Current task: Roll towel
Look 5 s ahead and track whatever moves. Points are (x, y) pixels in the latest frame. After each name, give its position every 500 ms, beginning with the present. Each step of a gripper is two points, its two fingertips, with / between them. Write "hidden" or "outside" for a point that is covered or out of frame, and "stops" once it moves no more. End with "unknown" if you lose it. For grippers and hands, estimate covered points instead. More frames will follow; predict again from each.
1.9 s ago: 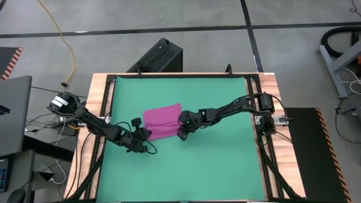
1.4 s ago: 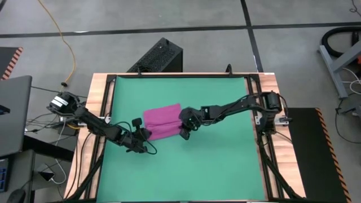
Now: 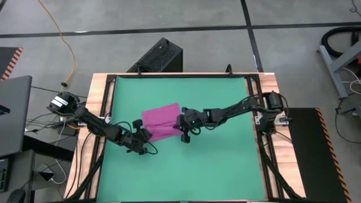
magenta towel: (162, 122) (162, 123) (162, 123) (162, 123) (162, 122) (162, 122) (161, 122) (161, 122) (163, 123) (165, 125) (168, 130)
robot's right gripper: (173, 129)/(173, 128) (173, 133)/(173, 132) (173, 130)/(173, 130) (174, 130)/(174, 130) (174, 129)/(174, 128) (173, 130)/(173, 130) (170, 125)/(170, 125) (172, 110)/(172, 110) (173, 113)/(173, 113) (181, 119)/(181, 119) (186, 129)/(187, 129)

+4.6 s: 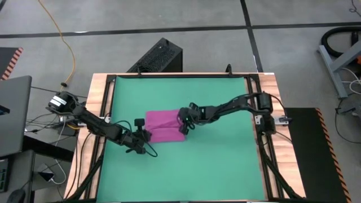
magenta towel: (165, 126) (169, 131) (175, 130) stops
robot's left gripper: (152, 134)/(152, 134) (154, 139)/(154, 139) (157, 139)/(157, 139) (162, 135)/(162, 135) (164, 132)/(164, 132) (159, 127)/(159, 127) (159, 131)/(159, 131) (163, 127)/(163, 127) (162, 129)/(162, 129) stops
robot's right gripper: (183, 122)/(183, 122) (188, 130)/(188, 130) (190, 124)/(190, 123) (185, 136)/(185, 136) (183, 138)/(183, 138) (183, 140)/(183, 139) (182, 139)/(183, 138) (183, 138)/(183, 137) (183, 136)/(184, 135) (183, 152)/(183, 148) (181, 154)/(182, 144)

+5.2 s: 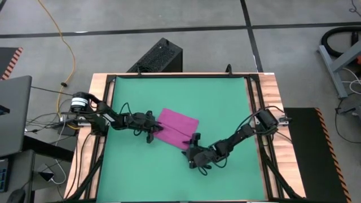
robot's left gripper: (161, 130)/(161, 130) (160, 131)/(160, 131) (163, 136)/(163, 136) (162, 132)/(162, 132) (160, 136)/(160, 136) (159, 138)/(159, 138) (158, 143)/(158, 143) (159, 144)/(159, 144) (156, 146)/(156, 146) (159, 147)/(159, 147) (162, 141)/(162, 141)
robot's right gripper: (182, 150)/(183, 140) (186, 143)/(187, 138) (187, 143)/(188, 142) (188, 144)/(188, 143) (189, 147)/(189, 146) (186, 145)/(186, 144) (186, 139)/(186, 139) (190, 137)/(190, 137) stops

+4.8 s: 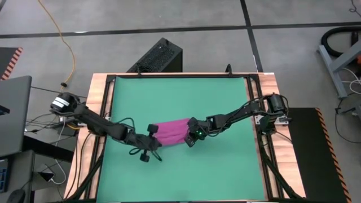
robot's left gripper: (162, 146)/(162, 146) (162, 136)/(162, 136) (159, 134)/(159, 134) (158, 135)/(158, 135) (158, 135)/(158, 135) (158, 136)/(158, 136) (156, 135)/(156, 135) (155, 140)/(153, 145) (160, 134)/(157, 140) (158, 132)/(157, 136) (157, 133)/(157, 133)
robot's right gripper: (190, 138)/(190, 138) (190, 138)/(190, 138) (188, 138)/(189, 138) (187, 136)/(189, 134) (186, 133)/(188, 129) (184, 134)/(186, 131) (186, 135)/(188, 133) stops

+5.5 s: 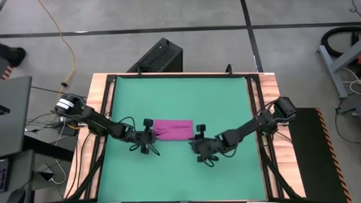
robot's left gripper: (157, 136)/(157, 136) (157, 136)/(157, 136) (156, 138)/(156, 138) (156, 139)/(155, 140) (156, 141)/(155, 141) (156, 141)/(156, 141) (158, 139)/(158, 139) (159, 134)/(159, 135) (157, 131)/(157, 131) (152, 129)/(153, 130) (151, 133)/(151, 133)
robot's right gripper: (189, 144)/(189, 140) (185, 148)/(184, 139) (184, 143)/(184, 135) (184, 139)/(184, 133) (186, 138)/(186, 138) (184, 140)/(184, 139) (186, 134)/(186, 134) (186, 132)/(186, 131) (187, 126)/(187, 126) (184, 123)/(185, 123) (185, 122)/(185, 122)

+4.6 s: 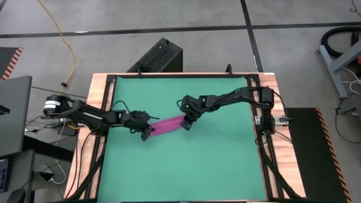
robot's left gripper: (152, 131)/(152, 131) (151, 133)/(151, 133) (149, 130)/(149, 132) (143, 129)/(144, 133) (153, 121)/(153, 121) (155, 125)/(155, 125) (154, 125)/(154, 125) (153, 127)/(153, 127) (153, 128)/(153, 128) (153, 129)/(153, 129) (153, 131)/(153, 131)
robot's right gripper: (184, 123)/(185, 123) (185, 122)/(185, 121) (185, 122)/(185, 122) (185, 123)/(185, 123) (185, 123)/(185, 123) (185, 123)/(185, 123) (183, 123)/(184, 122) (182, 115)/(184, 112) (174, 124)/(174, 121) (175, 121)/(176, 118) (175, 116)/(176, 113)

